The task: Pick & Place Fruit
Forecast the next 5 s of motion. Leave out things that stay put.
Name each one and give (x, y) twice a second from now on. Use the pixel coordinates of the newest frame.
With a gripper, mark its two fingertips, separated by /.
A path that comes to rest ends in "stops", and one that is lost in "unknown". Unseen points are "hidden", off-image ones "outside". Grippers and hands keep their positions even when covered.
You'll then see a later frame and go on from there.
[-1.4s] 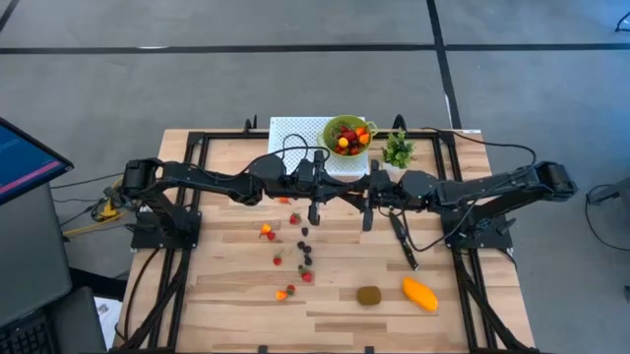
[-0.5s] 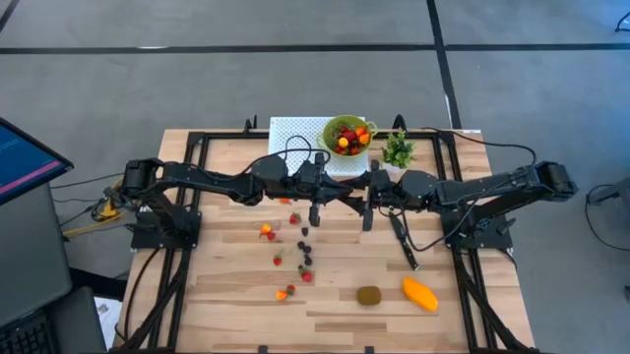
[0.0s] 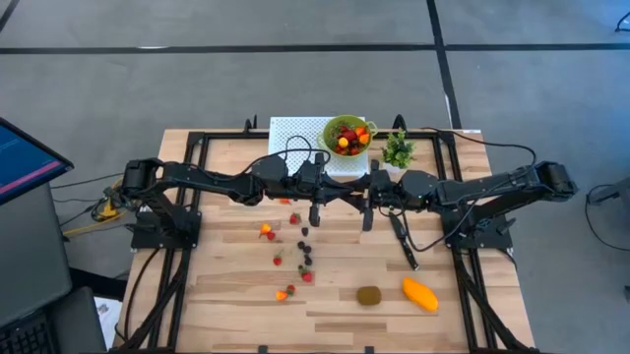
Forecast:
blackberry: (348, 190) (350, 173) (352, 157) (353, 146) stops
red strawberry: (271, 236) (271, 236) (271, 236) (271, 236) (271, 236) (271, 236) hidden (271, 236) hidden hidden (294, 230)
robot's left gripper: (353, 191)/(353, 191) (353, 190)/(353, 192) (337, 178)/(336, 199) (324, 163)/(327, 183) (319, 180)/(320, 197) (295, 215)/(296, 229) (276, 234)/(273, 246) (273, 235)/(270, 245) (272, 236)/(270, 245) (274, 237)/(272, 244) (302, 226)/(301, 234)
robot's right gripper: (336, 193)/(337, 186) (336, 193)/(337, 186) (338, 170)/(340, 164) (348, 139)/(353, 135) (346, 148)/(348, 144) (342, 196)/(343, 193) (340, 205)/(341, 202) (340, 202)/(341, 199) (340, 202)/(341, 200) (340, 205)/(341, 202) (337, 217)/(337, 214)

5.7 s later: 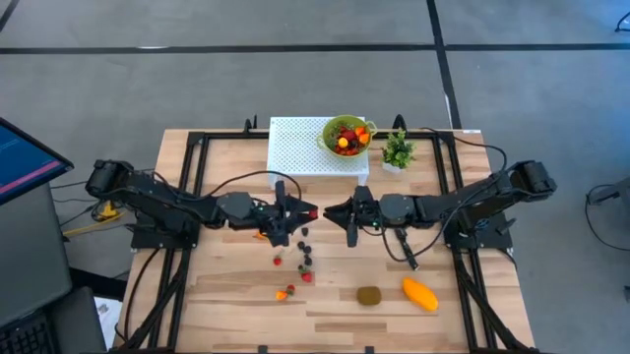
red strawberry: (312, 214) (314, 215) (326, 208) (327, 208) (327, 208) (327, 208) (327, 208) (334, 181) (346, 146) stops
robot's left gripper: (318, 208)/(318, 215) (321, 210)/(320, 216) (331, 203)/(331, 210) (332, 203)/(332, 209) (332, 204)/(332, 210) (332, 204)/(332, 211) (332, 202)/(331, 212) (313, 179)/(320, 198) (302, 167)/(312, 188) stops
robot's right gripper: (323, 213)/(325, 210) (320, 214)/(322, 204) (320, 214)/(322, 204) (321, 211)/(322, 206) (321, 213)/(322, 204) (321, 211)/(322, 206) (321, 211)/(322, 206) (326, 176)/(328, 172) (341, 145)/(345, 141) (345, 140)/(349, 137) (341, 146)/(347, 139)

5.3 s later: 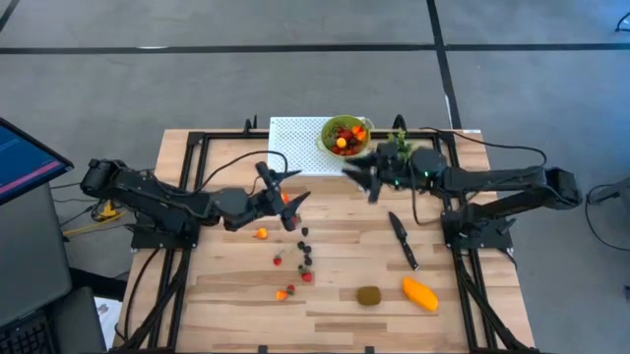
small red strawberry: (278, 260) (278, 260) hidden hidden hidden hidden hidden (304, 248) (310, 235) (317, 218) (324, 202)
robot's left gripper: (302, 171)/(310, 191) (299, 219)/(296, 239) (289, 263)/(278, 278) (286, 262)/(275, 274) (286, 252)/(277, 263) (280, 253)/(273, 262) (280, 256)/(276, 261) (303, 251)/(301, 256) (318, 208)/(318, 214) (319, 199)/(318, 204) (328, 198)/(328, 203)
robot's right gripper: (341, 168)/(344, 160) (333, 216)/(333, 209) (331, 217)/(332, 210) (332, 217)/(332, 210) (332, 217)/(332, 210) (332, 218)/(332, 211) (332, 218)/(332, 211) (332, 218)/(332, 210) (332, 221)/(332, 214) (331, 218)/(331, 210) (330, 213)/(331, 198)

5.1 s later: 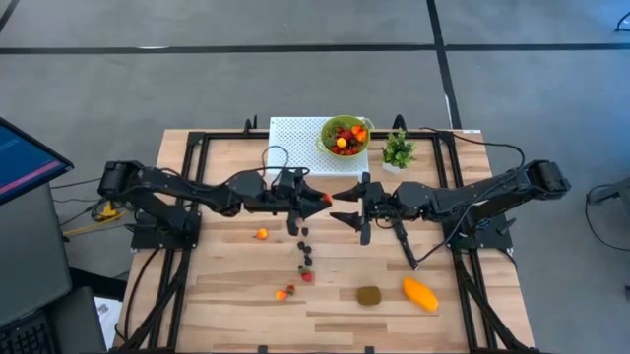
small red strawberry: (326, 199) (328, 200) (330, 201) (332, 194) (334, 177) (335, 159) (339, 147) (349, 142) stops
robot's left gripper: (332, 199)/(332, 204) (337, 200)/(337, 205) (337, 200)/(337, 205) (337, 197)/(336, 215) (336, 187)/(337, 209) (334, 181)/(338, 201) (336, 195)/(337, 217) stops
robot's right gripper: (329, 212)/(331, 196) (329, 206)/(331, 195) (330, 201)/(330, 201) (330, 202)/(330, 202) (336, 180)/(336, 180) (334, 177)/(334, 177) (342, 149)/(342, 149) (347, 144)/(347, 144) (354, 141)/(354, 141) (352, 141)/(355, 139) (341, 141)/(342, 137)

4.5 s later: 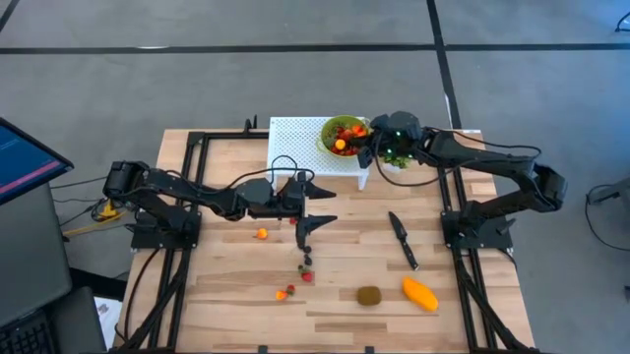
blackberry: (301, 245) (301, 245) (301, 245) (301, 245) (301, 245) (301, 245) (301, 245) (302, 245) (303, 244) (305, 229) (311, 220)
robot's left gripper: (336, 196)/(337, 217) (336, 195)/(337, 217) (329, 221)/(327, 243) (305, 232)/(309, 252) (286, 230)/(294, 247) (289, 240)/(295, 257) (293, 242)/(297, 253) (295, 251)/(295, 252) (299, 247)/(299, 247) (308, 222)/(308, 222) (308, 197)/(308, 197)
robot's right gripper: (352, 141)/(355, 139) (341, 141)/(342, 137) (348, 190)/(348, 189) (344, 225)/(344, 225) (341, 226)/(341, 226) (343, 219)/(343, 219) (343, 220)/(343, 219) (343, 220)/(343, 220) (341, 220)/(341, 220) (337, 214)/(337, 214) (328, 225)/(331, 220)

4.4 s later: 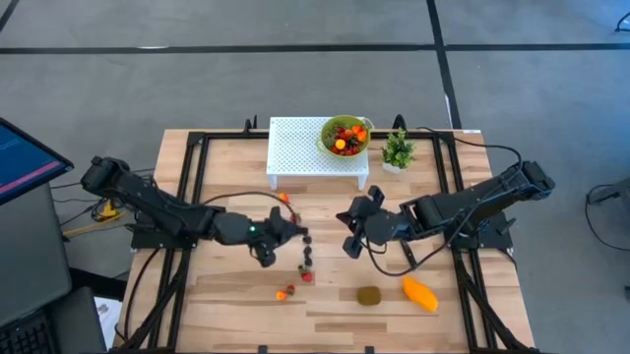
blackberry: (304, 231) (309, 222) (315, 212) (318, 205) (319, 202) (320, 198) (320, 199) (319, 200) (319, 202) (330, 181) (341, 159)
robot's left gripper: (305, 231)/(305, 231) (307, 200)/(307, 200) (311, 197)/(311, 197) (319, 198)/(319, 198) (321, 193)/(321, 193) (321, 193)/(321, 193) (321, 193)/(320, 192) (323, 199)/(322, 198) (317, 173)/(318, 181) (311, 165)/(315, 179) (320, 188)/(323, 203)
robot's right gripper: (337, 216)/(337, 216) (332, 219)/(333, 216) (321, 222)/(328, 207) (315, 214)/(322, 197) (315, 210)/(321, 195) (316, 206)/(320, 196) (317, 204)/(320, 197) (317, 204)/(320, 198) (316, 201)/(319, 195) (329, 163)/(333, 157) (346, 145)/(351, 140)

